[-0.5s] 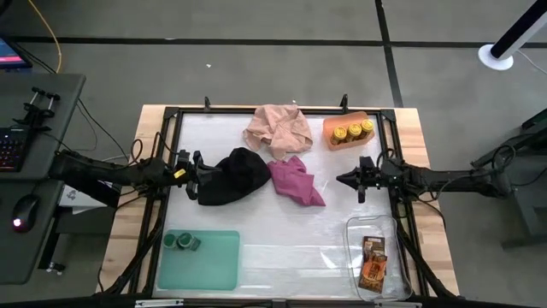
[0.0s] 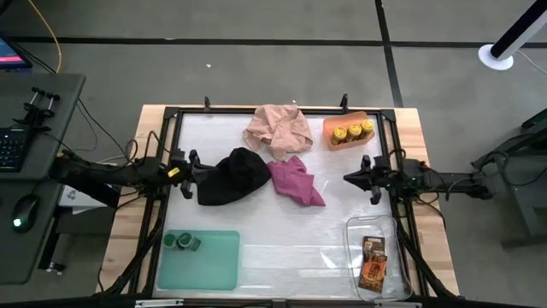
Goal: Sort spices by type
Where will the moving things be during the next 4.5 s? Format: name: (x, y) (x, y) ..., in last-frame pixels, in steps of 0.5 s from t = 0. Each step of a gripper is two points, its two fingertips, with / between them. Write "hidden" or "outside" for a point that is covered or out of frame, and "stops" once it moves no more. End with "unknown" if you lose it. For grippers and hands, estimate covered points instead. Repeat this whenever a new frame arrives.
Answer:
robot's left gripper: (218, 170)/(218, 170) (208, 159)/(208, 159) (212, 163)/(212, 163) (215, 172)/(215, 172) stops

